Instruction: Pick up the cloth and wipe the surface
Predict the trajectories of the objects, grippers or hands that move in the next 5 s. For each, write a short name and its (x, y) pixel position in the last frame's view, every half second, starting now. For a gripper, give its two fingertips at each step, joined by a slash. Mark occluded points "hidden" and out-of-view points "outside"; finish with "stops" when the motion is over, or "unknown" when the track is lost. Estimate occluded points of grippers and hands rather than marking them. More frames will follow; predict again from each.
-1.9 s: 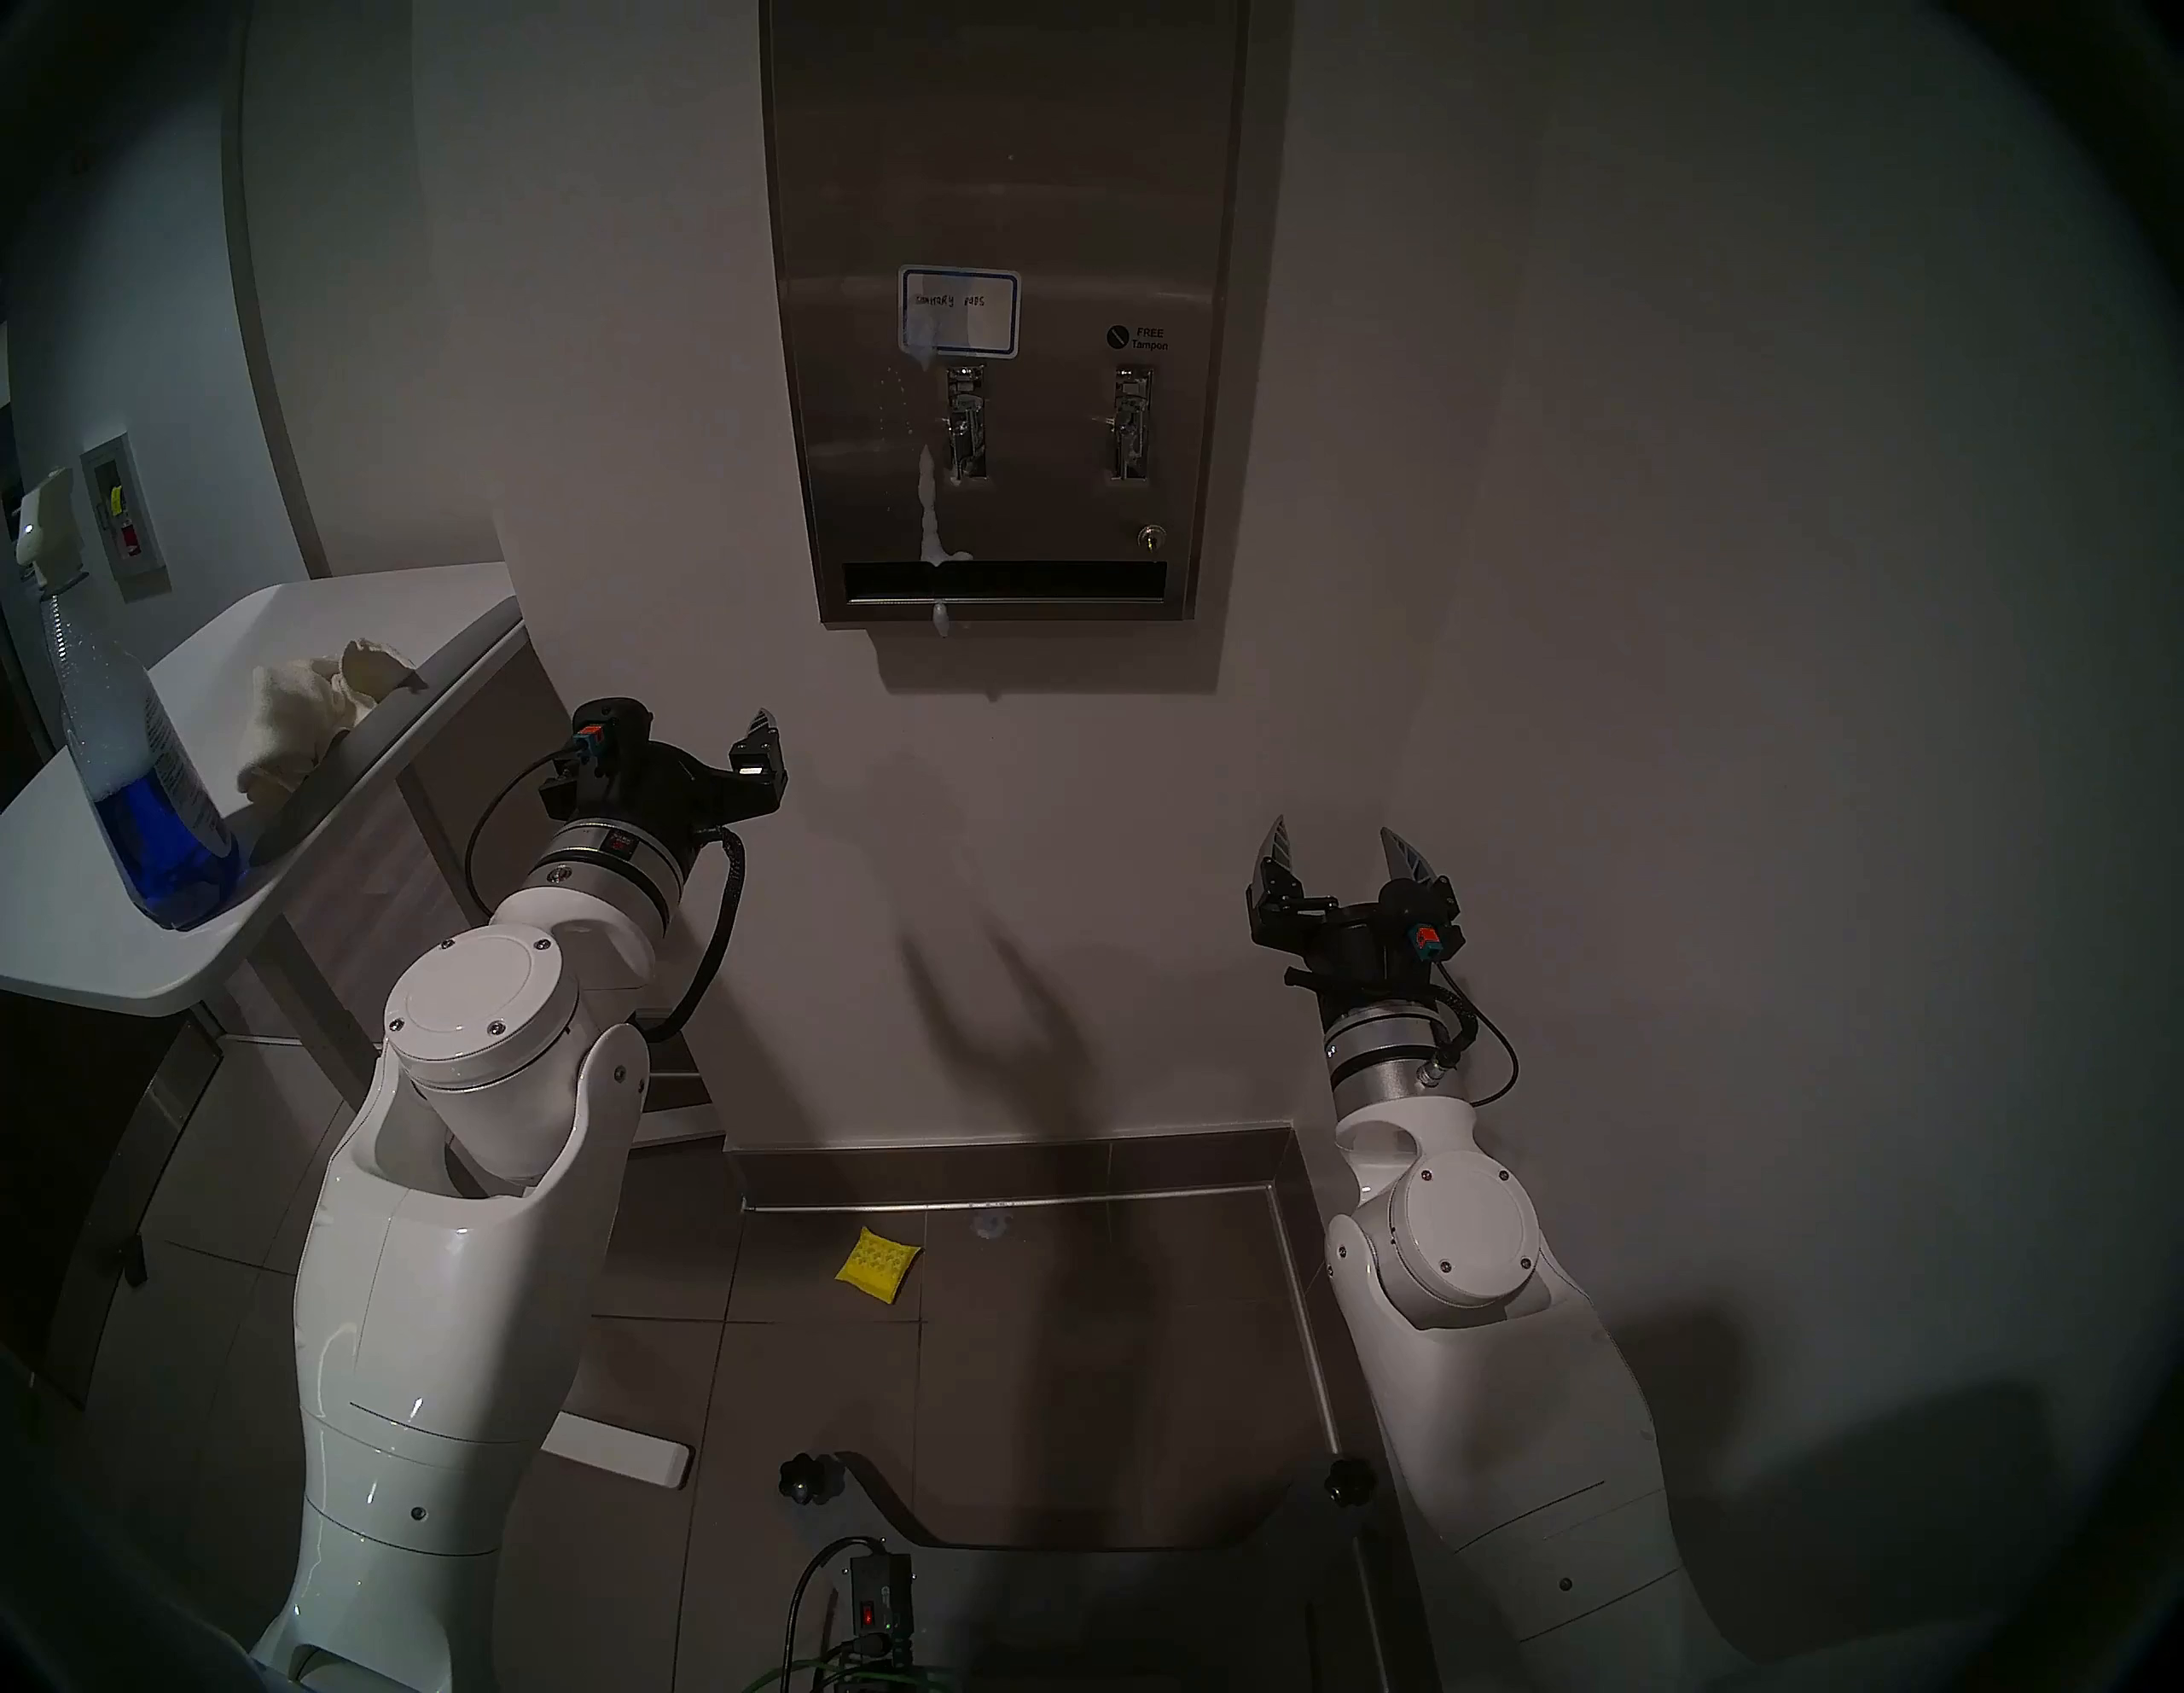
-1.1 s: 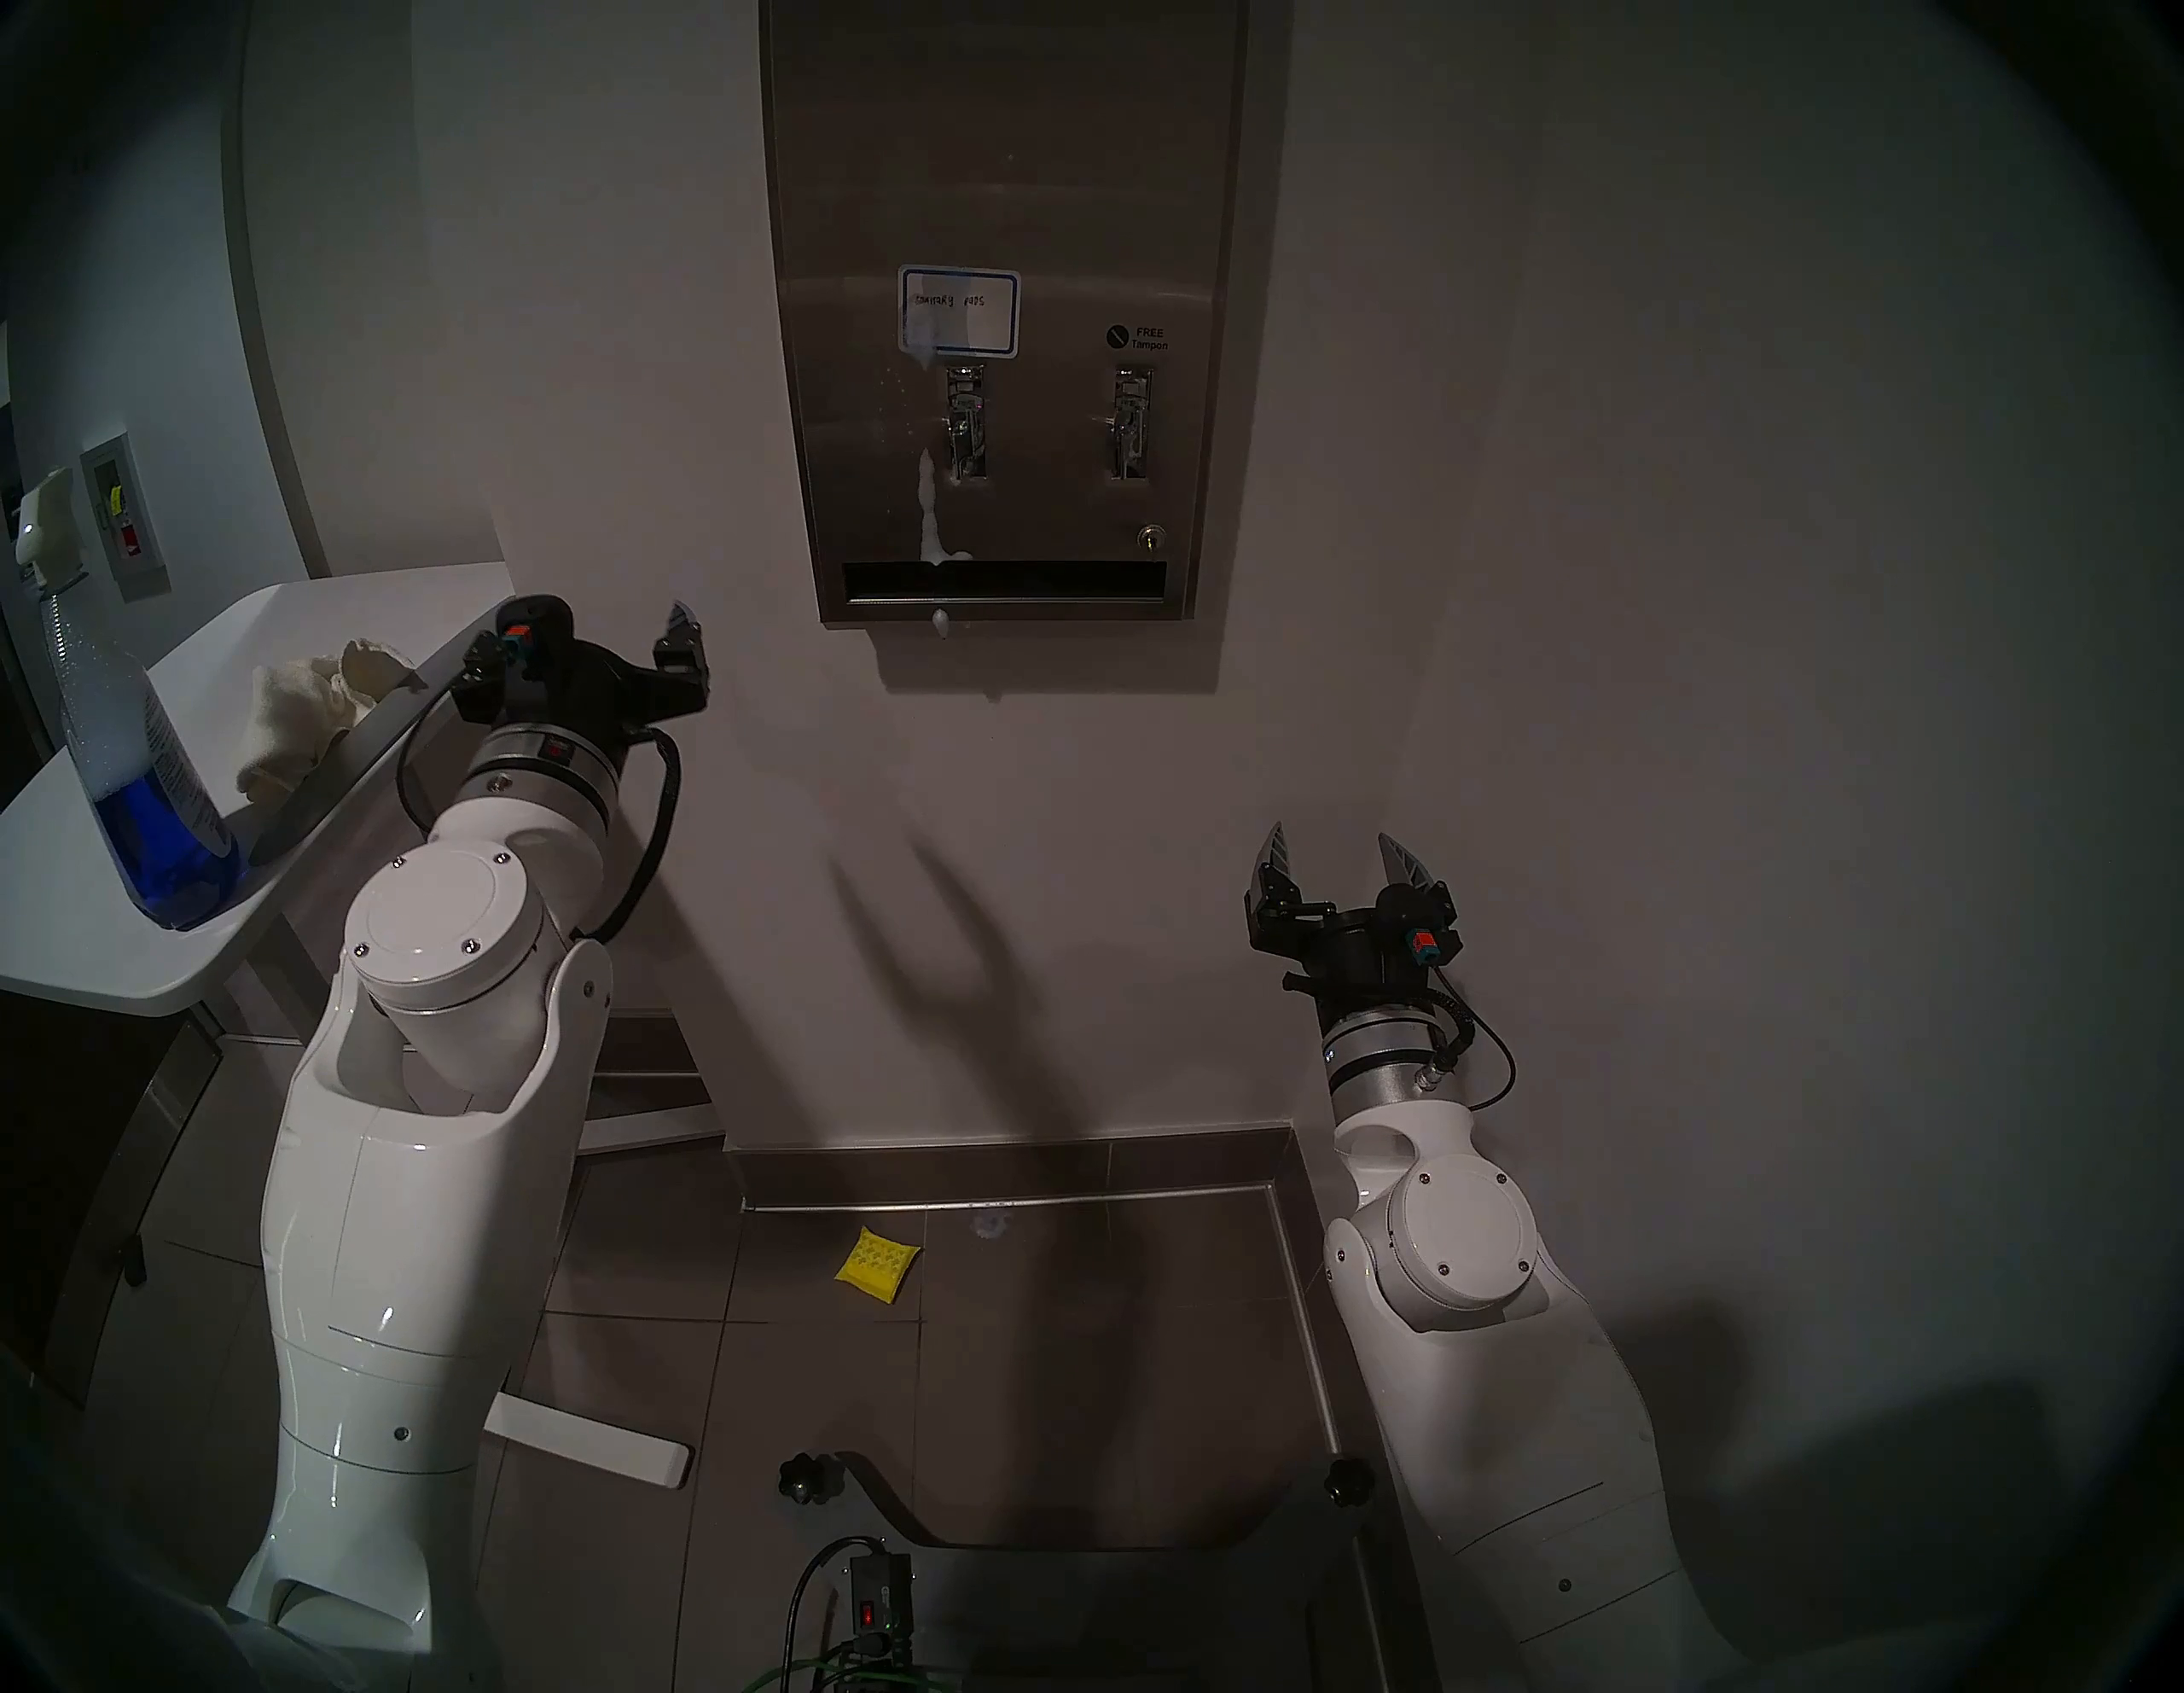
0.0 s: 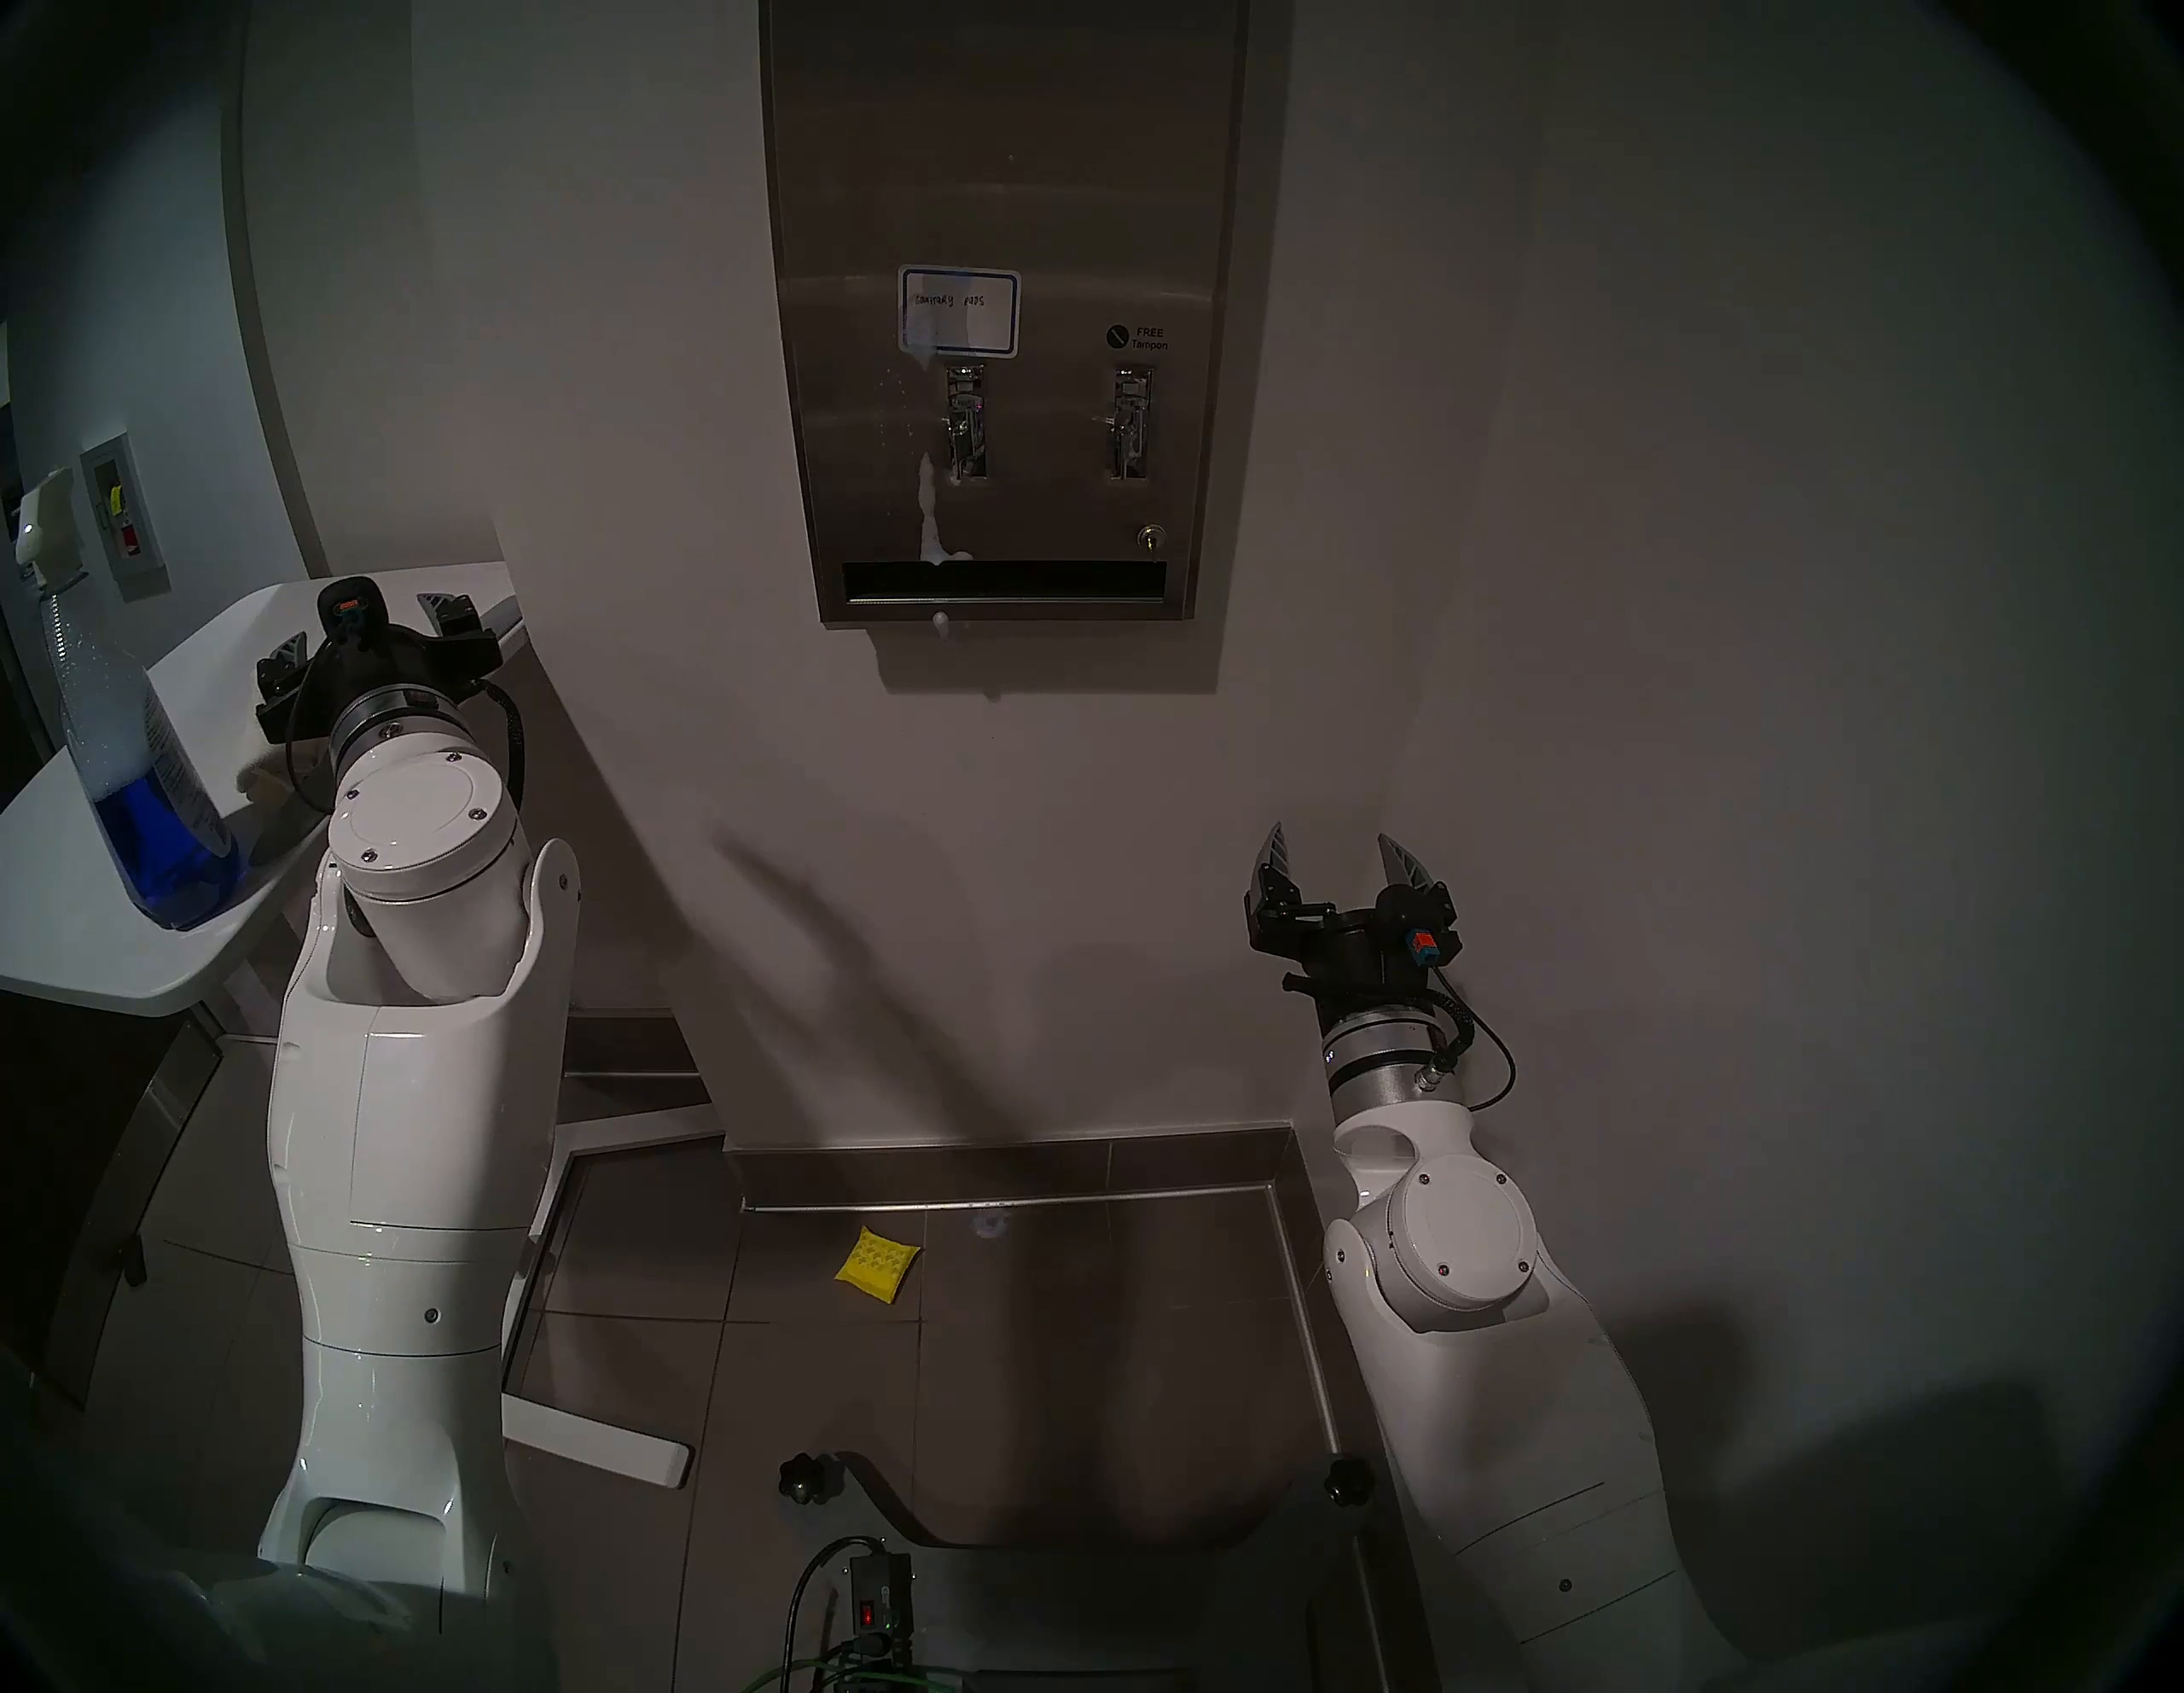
white cloth: (321, 717) (321, 717) (321, 717) hidden hidden hidden hidden (486, 536) (627, 517) (768, 498) (839, 552)
robot's left gripper: (299, 656)/(419, 619) (285, 674)/(397, 631) (308, 677)/(415, 637) (300, 668)/(405, 631) (306, 684)/(409, 647) (356, 659)/(360, 658) (381, 532)/(385, 531) (409, 346)/(414, 345) (578, 256)/(583, 255) (670, 331)/(675, 331) (753, 383)/(758, 384)

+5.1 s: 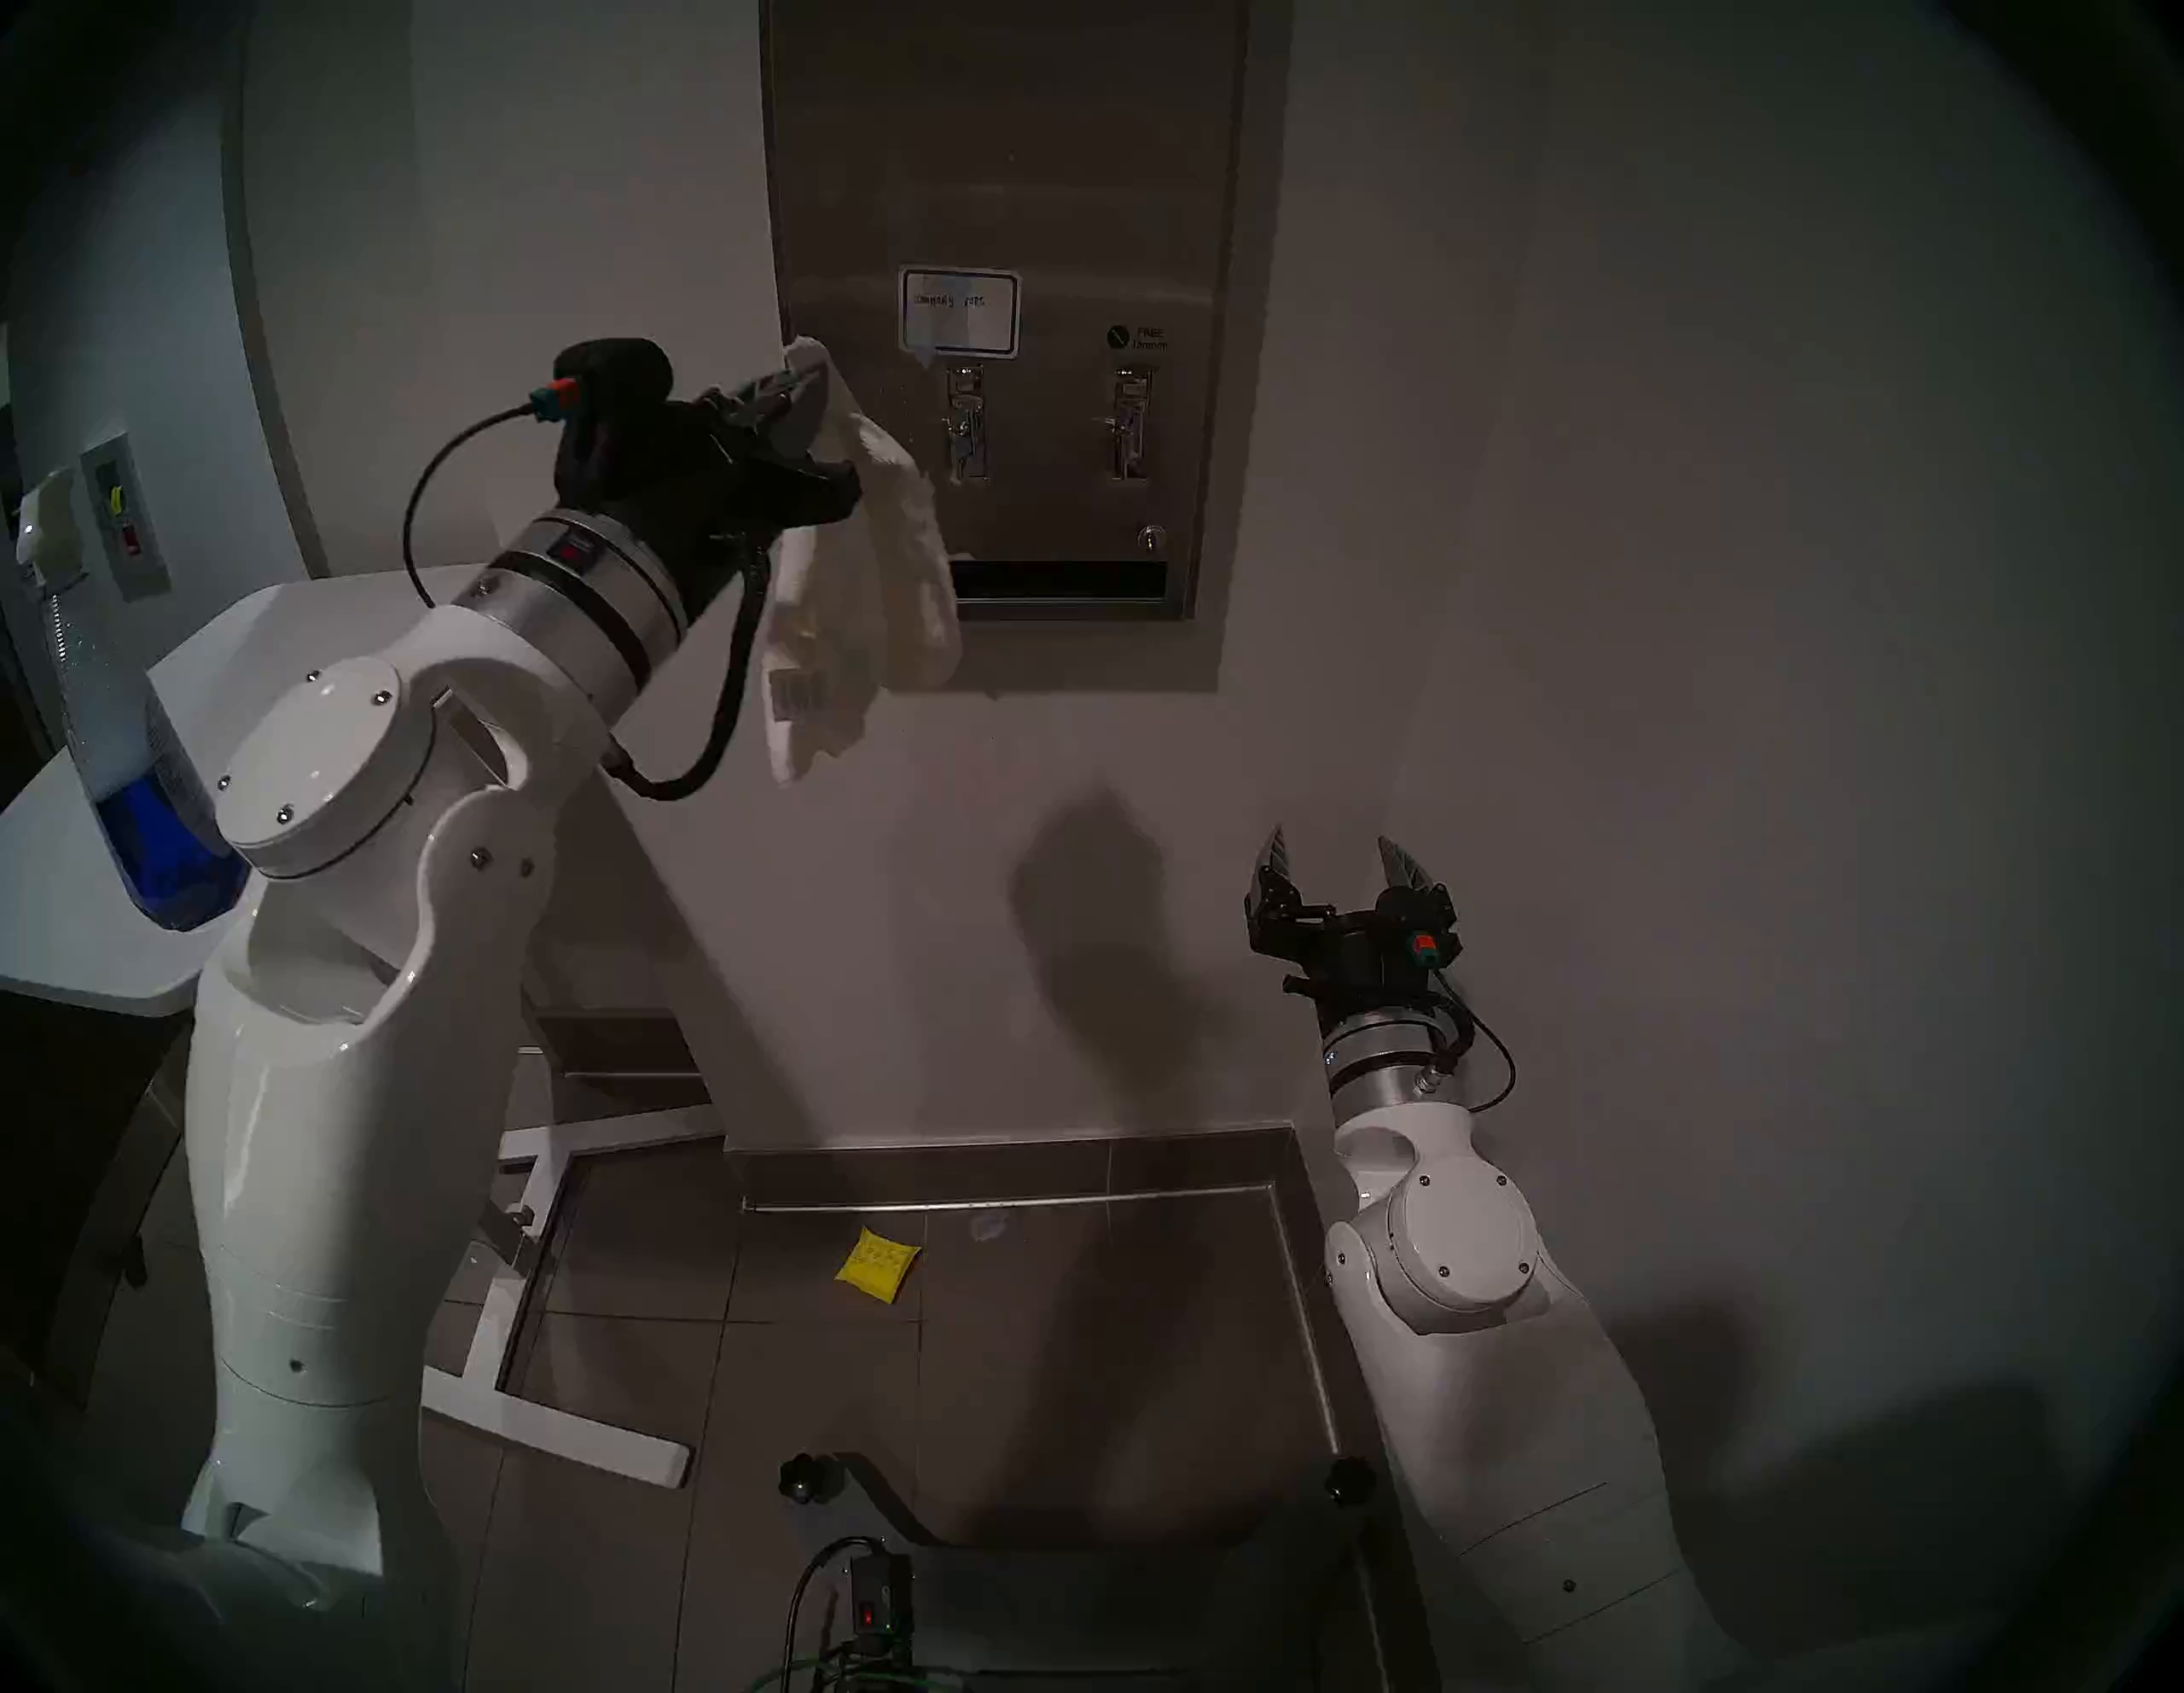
robot's right gripper: (1388, 879)/(1290, 868) (1388, 879)/(1290, 868) (1388, 879)/(1290, 868) (1388, 879)/(1290, 868) (1415, 830)/(1315, 818) (1383, 746)/(1280, 741) (1242, 666)/(1138, 687) (1166, 672)/(1076, 718) (1168, 689)/(1095, 744) (1113, 702)/(1044, 760) (1060, 663)/(985, 719)

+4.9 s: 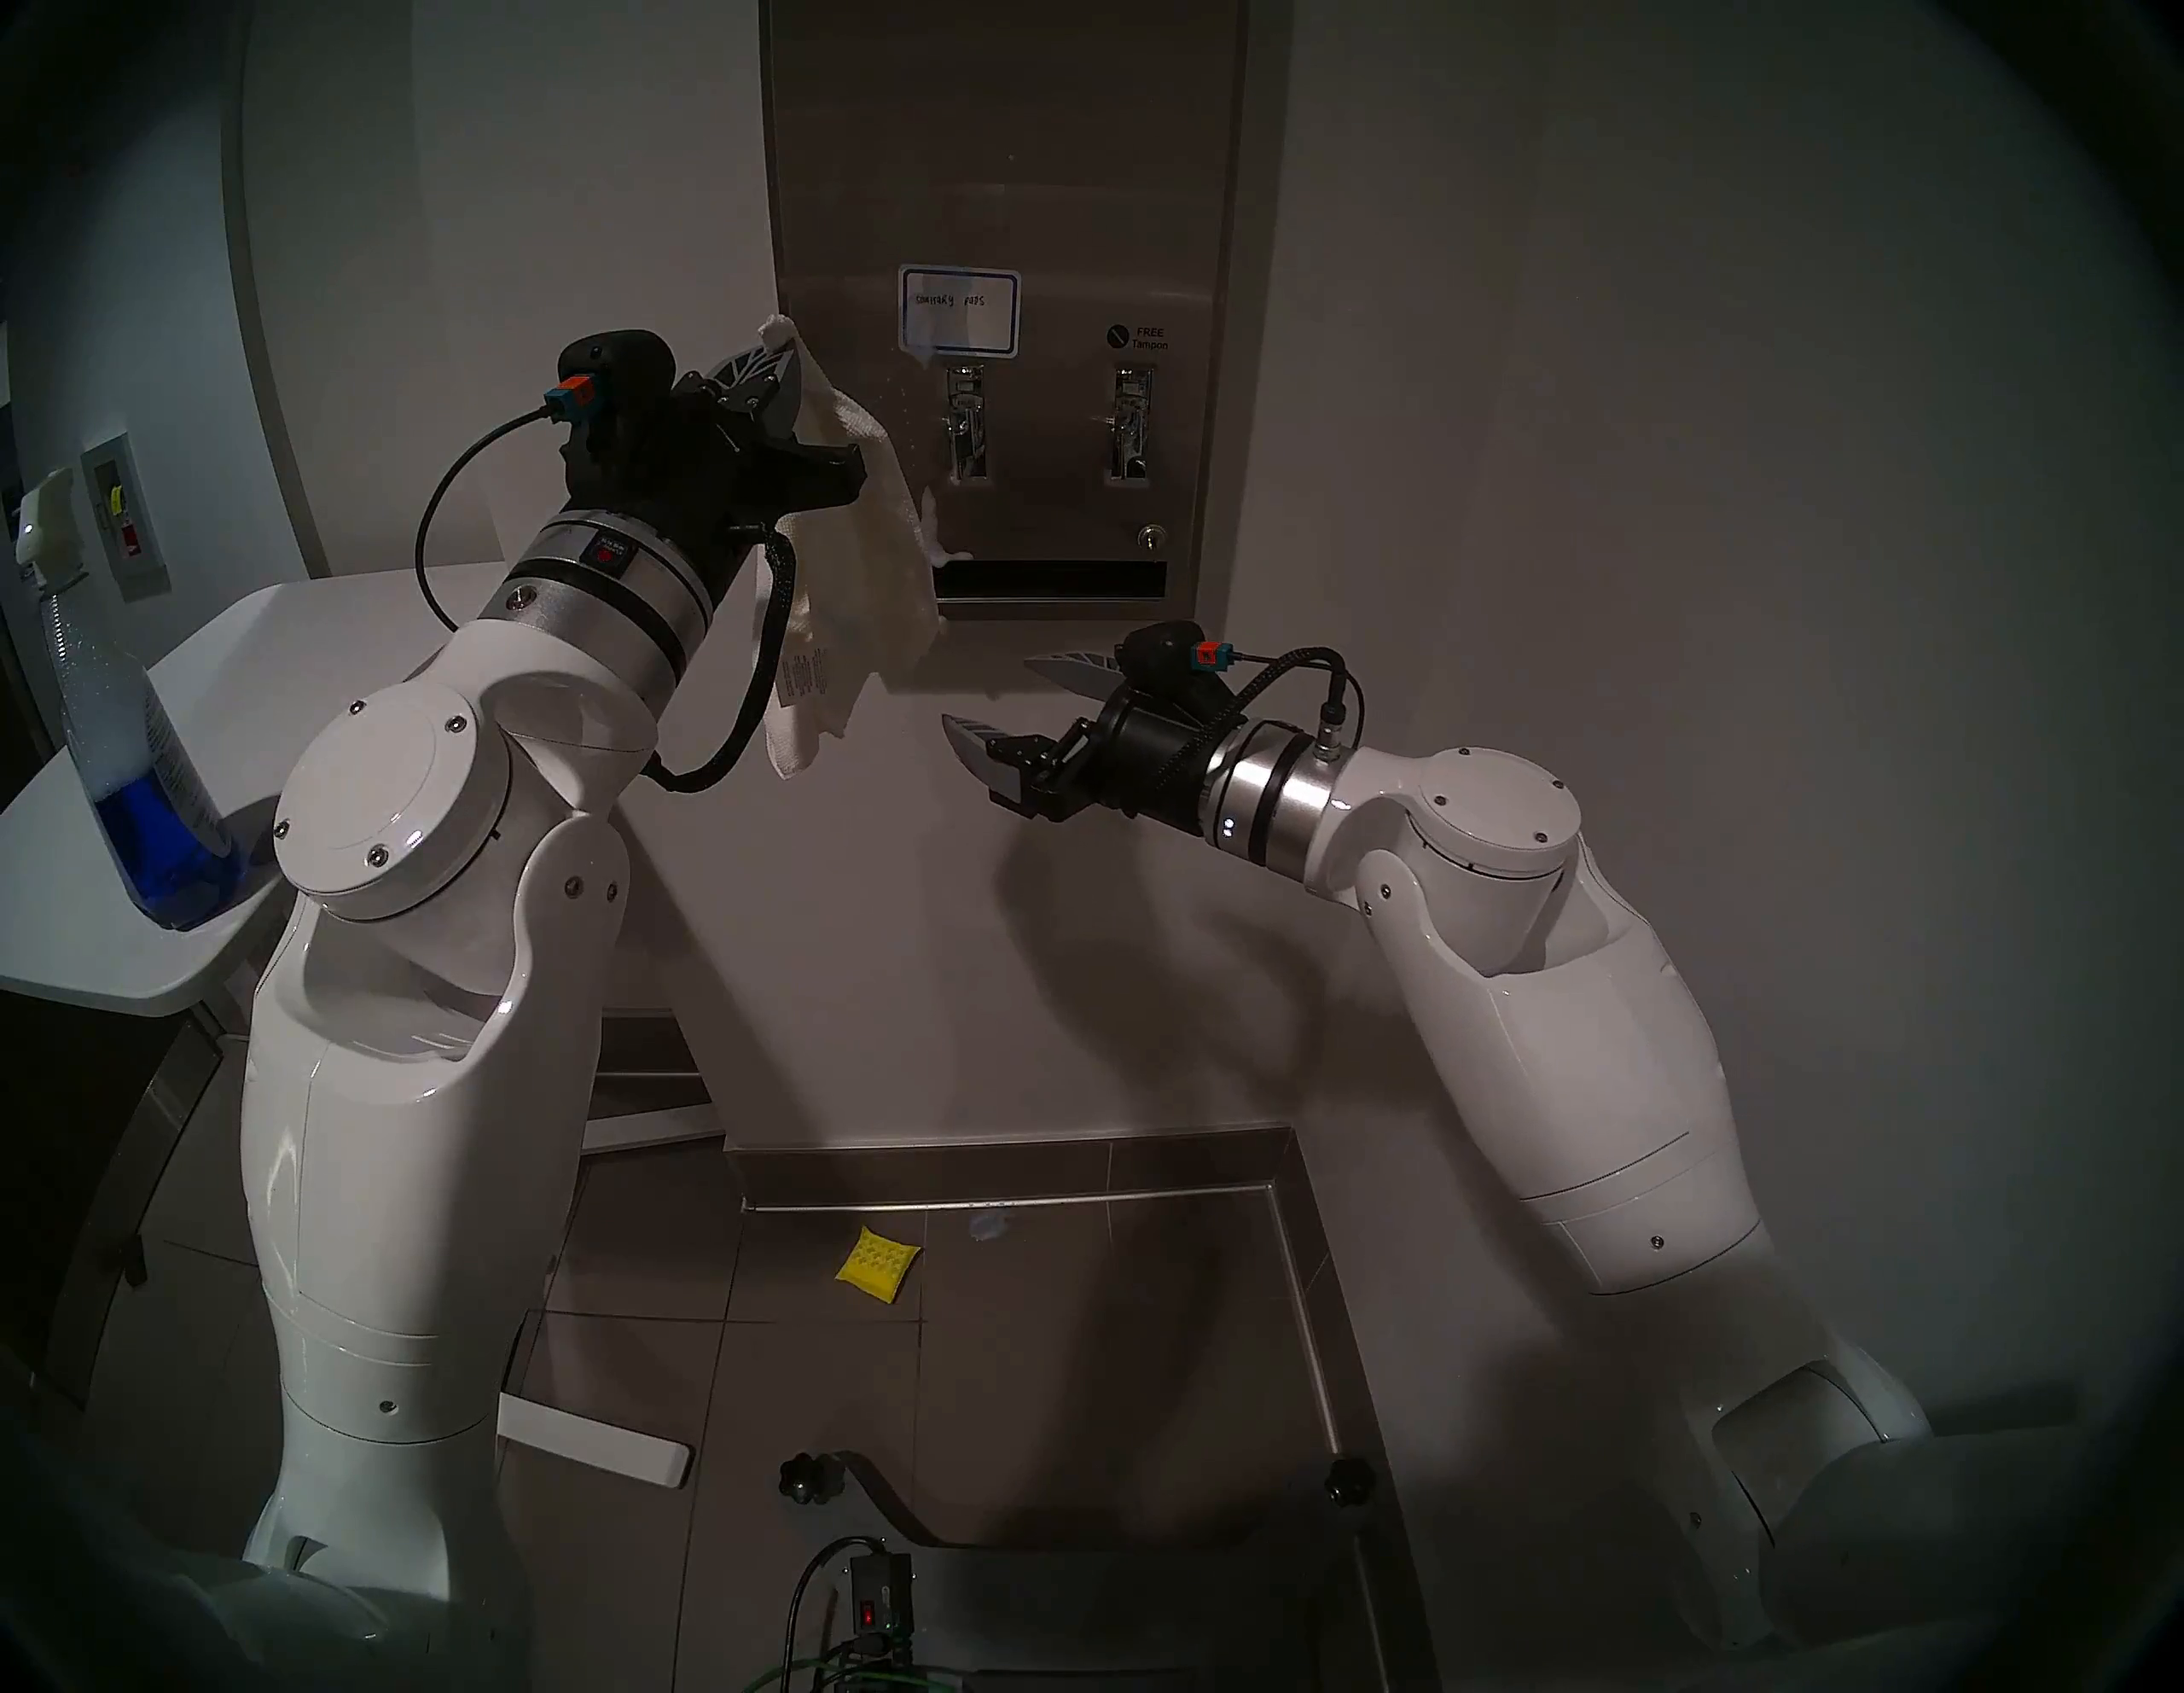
white cloth: (843, 550) (843, 550) (840, 549) (832, 547) (831, 548) (837, 548) (860, 543) (901, 535) (941, 506) (950, 418) (957, 322)
robot's left gripper: (755, 381)/(761, 381) (755, 381)/(760, 381) (755, 381)/(760, 381) (754, 381)/(759, 381) (753, 381)/(759, 381) (753, 381)/(759, 381) (707, 396)/(755, 394) (668, 420)/(801, 409) (669, 414)/(801, 401) (646, 446)/(776, 430) (633, 559)/(756, 534)
robot's right gripper: (1072, 679)/(998, 735) (1012, 612)/(929, 667) (1006, 585)/(921, 637) (962, 557)/(875, 609) (916, 563)/(912, 565) (932, 545)/(930, 547) (941, 542)/(938, 543) (956, 528)/(953, 529) (1011, 423)/(1008, 424) (1013, 323)/(1010, 324) (1034, 219)/(1031, 219)

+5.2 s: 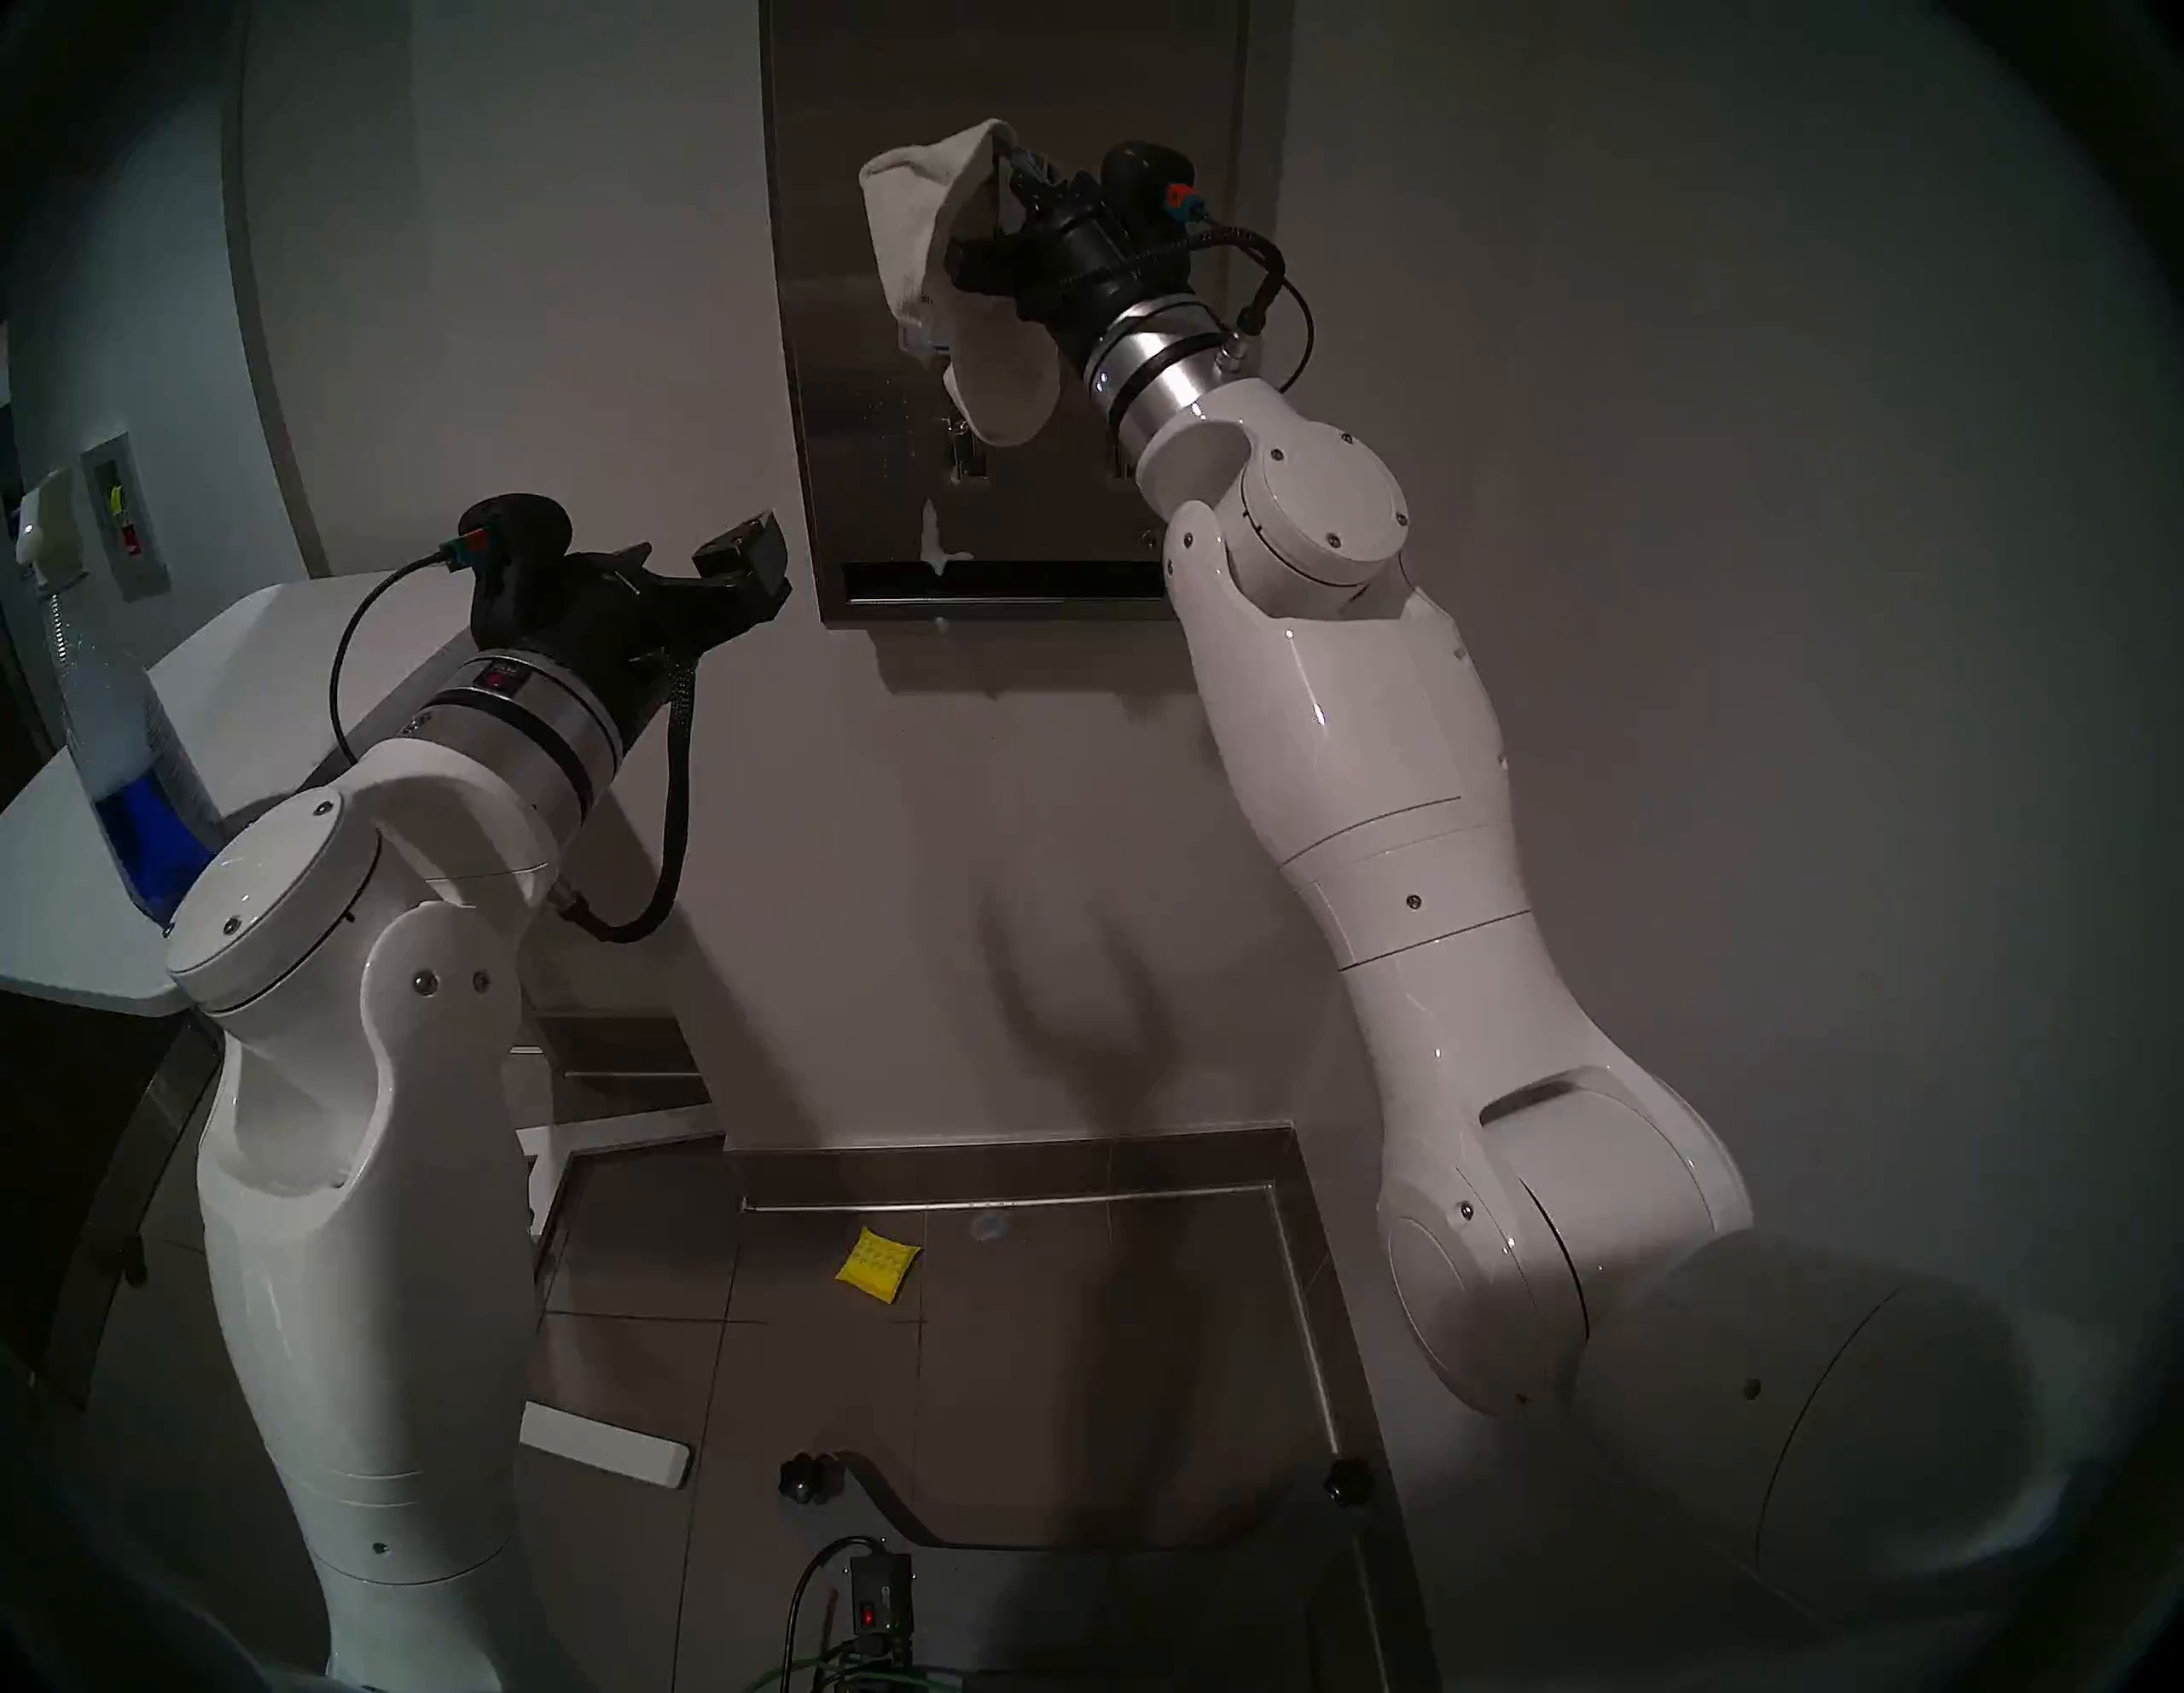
white cloth: (962, 276) (928, 235) (900, 315) (900, 324) (908, 314) (929, 342) (951, 371) (973, 399) (992, 300) (986, 316) (964, 343)
robot's right gripper: (1030, 176)/(1027, 176) (993, 129)/(989, 129) (938, 227)/(935, 227) (969, 230)/(966, 230) (959, 228)/(956, 227) (958, 275)/(955, 276) (979, 414)/(976, 414) (1051, 350)/(1049, 349) (1036, 207)/(1032, 206) (1028, 304)/(1025, 304) (968, 293)/(965, 294)

